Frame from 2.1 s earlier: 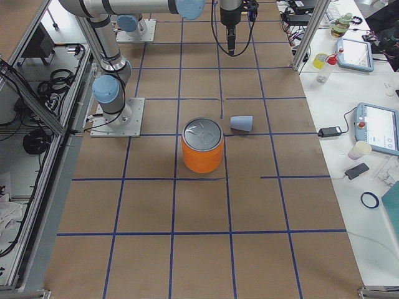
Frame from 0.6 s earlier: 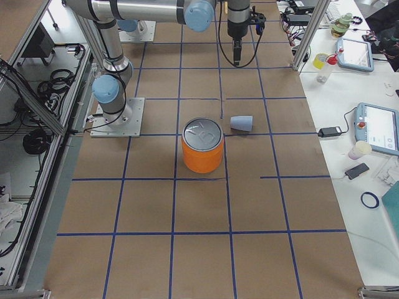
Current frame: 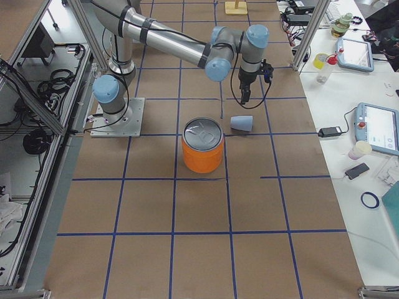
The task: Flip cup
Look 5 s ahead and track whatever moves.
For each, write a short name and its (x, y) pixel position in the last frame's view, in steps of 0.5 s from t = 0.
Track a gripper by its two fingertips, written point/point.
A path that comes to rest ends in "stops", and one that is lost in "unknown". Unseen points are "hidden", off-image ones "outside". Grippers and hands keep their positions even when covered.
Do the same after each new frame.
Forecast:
light blue cup: (241, 123) (241, 123) (242, 118) (243, 112) (240, 96) (234, 76) (228, 56) (227, 54) stops
robot's left gripper: outside outside outside outside outside outside outside outside outside outside (220, 5)/(221, 8)
robot's right gripper: (242, 89)/(242, 103) (240, 113)/(241, 127) (242, 119)/(243, 133) (243, 111)/(245, 123) (240, 74)/(247, 83) (228, 54)/(239, 58) (222, 54)/(234, 52) (218, 58)/(230, 55) (218, 51)/(232, 46) (217, 36)/(233, 33) (213, 35)/(231, 35)

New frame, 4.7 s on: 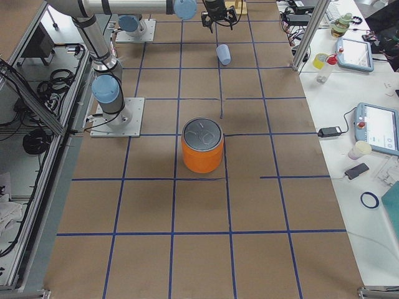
light blue cup: (223, 54) (224, 55) (224, 55) (224, 55) (224, 55) (224, 55) (225, 54) (228, 50) (231, 42) (235, 28) (238, 19)
robot's left gripper: outside (224, 16)/(225, 17) (226, 36)/(228, 35) (224, 45)/(226, 43) (222, 48)/(226, 46) (222, 52)/(227, 50) (227, 52)/(231, 50) (231, 49)/(231, 49) (237, 39)/(237, 39) (241, 26)/(242, 26) (241, 21)/(241, 21)
robot's right gripper: (214, 33)/(232, 30) (213, 40)/(231, 43) (216, 41)/(228, 50) (216, 32)/(220, 45) (215, 27)/(215, 40) stops

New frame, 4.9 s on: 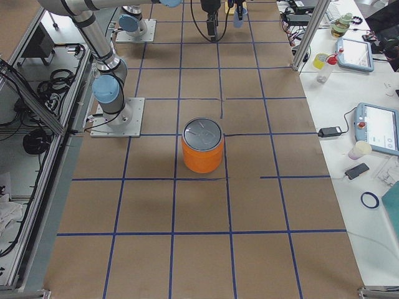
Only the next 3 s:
robot's left gripper: (241, 21)/(241, 22) (240, 23)/(240, 24) (241, 23)/(240, 26) (240, 12)/(241, 20) outside/(231, 5) outside outside

